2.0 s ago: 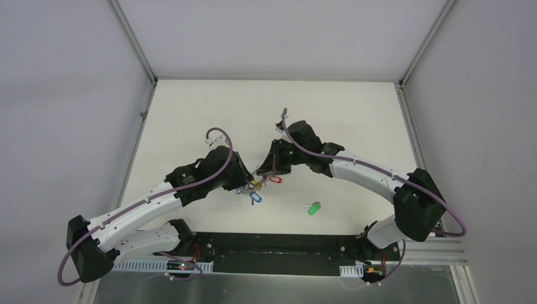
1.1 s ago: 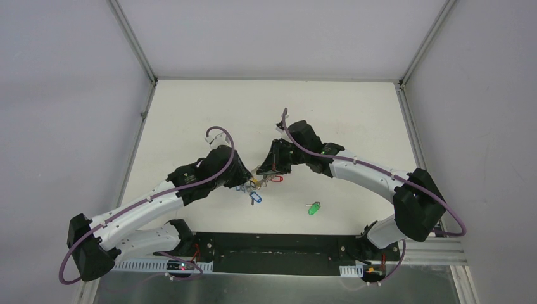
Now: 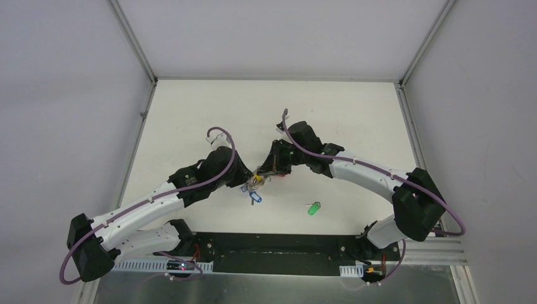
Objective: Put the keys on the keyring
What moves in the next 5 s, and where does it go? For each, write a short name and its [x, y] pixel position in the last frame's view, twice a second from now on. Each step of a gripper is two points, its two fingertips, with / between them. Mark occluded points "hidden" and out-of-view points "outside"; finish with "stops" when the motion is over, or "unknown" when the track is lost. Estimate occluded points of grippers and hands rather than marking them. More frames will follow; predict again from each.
large metal keyring with tagged keys: [257, 178] [254, 177] [257, 179] [266, 185] [267, 184] [265, 180] [268, 183] [271, 184] [269, 191] [273, 198] [276, 199]
robot's left gripper: [251, 173]/[252, 173] [250, 169]/[250, 169] [261, 161]/[261, 161] [263, 170]/[264, 170] [266, 169]/[267, 170] [269, 165]/[269, 165] [270, 167]/[270, 167] [268, 167]/[269, 168] [259, 164]/[263, 176] [270, 178]/[272, 186] [275, 184]/[276, 186]
robot's right gripper: [258, 173]/[258, 173] [254, 170]/[263, 172] [267, 162]/[276, 152] [270, 171]/[272, 158] [270, 175]/[270, 166] [270, 175]/[270, 166] [269, 170]/[269, 167] [267, 171]/[267, 171] [272, 176]/[272, 176] [278, 189]/[278, 189] [276, 187]/[276, 187]

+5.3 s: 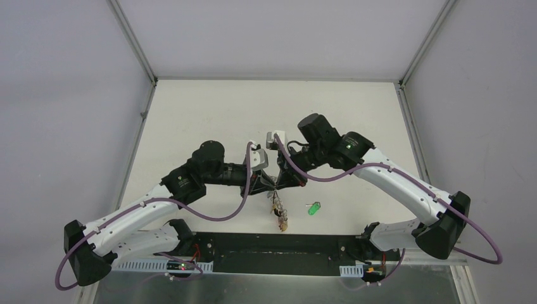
large metal keyring with tagged keys: [277, 201] [273, 199] [272, 194] [274, 187] [274, 181] [271, 183] [274, 181] [291, 165] [314, 156] [325, 153] [328, 154]
robot's left gripper: [276, 184]/[276, 187] [276, 186]/[276, 186] [271, 178]/[271, 178] [272, 168]/[272, 168] [271, 167]/[271, 167] [271, 168]/[271, 169] [258, 171]/[260, 188] [253, 171]/[260, 188] [271, 184]/[281, 189] [312, 196]/[321, 195] [317, 203]/[326, 201]
robot's right gripper: [276, 187]/[276, 187] [276, 187]/[276, 186] [278, 183]/[281, 169] [275, 171]/[276, 165] [272, 169]/[272, 166] [272, 169]/[272, 169] [273, 169]/[273, 169] [289, 150]/[289, 150] [321, 140]/[321, 140] [339, 140]/[339, 140] [342, 141]/[342, 141]

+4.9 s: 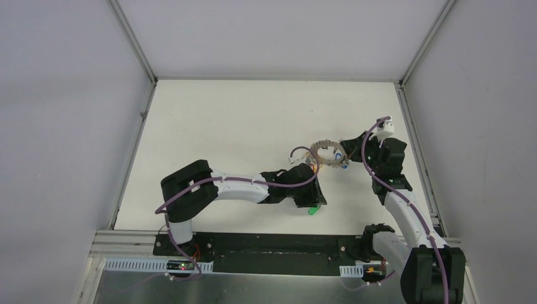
large metal keyring with tagged keys: [328, 154] [328, 154] [328, 154] [328, 154] [328, 154] [327, 155] [320, 157] [296, 178] [288, 185] [286, 190] [285, 194]
key with green tag: [314, 207] [315, 207] [315, 207] [315, 208] [317, 209] [301, 190] [269, 167] [258, 165] [269, 174] [276, 178] [281, 182]
robot's left gripper: [317, 203]/[326, 201] [314, 204]/[321, 202] [317, 203]/[323, 201] [317, 204]/[324, 203] [321, 206]/[322, 206] [312, 201]/[312, 201] [262, 159]/[262, 159] [254, 157]/[254, 157] [268, 171]/[268, 171] [278, 175]/[278, 176] [283, 180]/[283, 180]
robot's right gripper: [342, 141]/[342, 141] [342, 142]/[342, 142] [342, 142]/[342, 142] [342, 142]/[342, 142] [342, 142]/[342, 142] [339, 143]/[339, 143] [324, 142]/[324, 142] [301, 162]/[301, 162] [294, 176]/[294, 176] [289, 181]/[289, 181] [287, 179]/[287, 179]

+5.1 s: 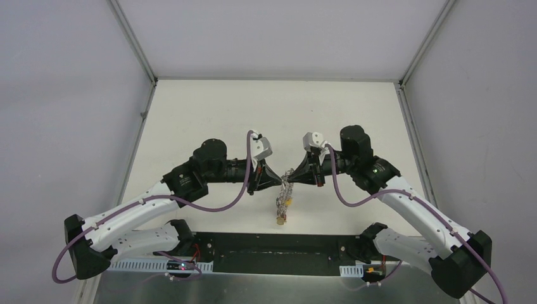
large metal keyring with tagged keys: [284, 195] [280, 191] [285, 191] [287, 194] [287, 196] [285, 197] [278, 196] [271, 194] [262, 190] [259, 189] [257, 192]
key with green tag: [282, 182] [283, 181] [281, 181] [282, 183] [283, 184] [283, 186] [277, 185] [273, 185] hidden [255, 183] [251, 186]
robot's left gripper: [283, 180]/[283, 181] [283, 180]/[283, 180] [280, 179]/[280, 179] [276, 174]/[280, 183] [277, 180]/[279, 192] [286, 182]/[286, 187] [286, 182]/[286, 183] [276, 184]/[276, 185] [267, 179]/[267, 179] [260, 175]/[260, 176] [258, 178]/[258, 178]
robot's right gripper: [287, 179]/[287, 179] [287, 182]/[287, 182] [286, 181]/[286, 181] [286, 181]/[286, 181] [287, 184]/[287, 184] [287, 184]/[287, 184] [287, 183]/[287, 183] [288, 189]/[286, 172] [277, 186]/[276, 170] [263, 185]/[263, 174] [260, 182]/[261, 173]

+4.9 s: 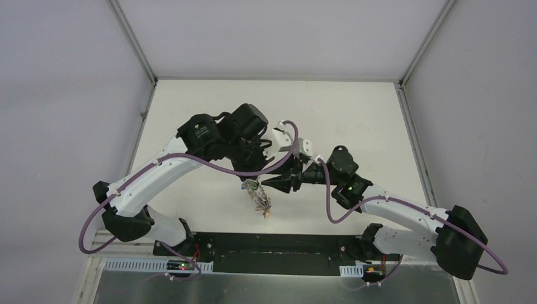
robot's left gripper: [258, 177]/[258, 178] [259, 180]/[259, 180] [260, 181]/[260, 181] [260, 182]/[260, 182] [257, 183]/[257, 183] [258, 184]/[258, 184] [257, 174]/[260, 182] [250, 175]/[254, 187] [251, 179]/[255, 190] [259, 185]/[260, 191] [259, 188]/[259, 188]
robot's right gripper: [261, 182]/[261, 173] [263, 185]/[263, 177] [260, 185]/[260, 180] [258, 182]/[258, 180] [256, 181]/[256, 180] [255, 182]/[255, 182] [257, 183]/[257, 183] stops

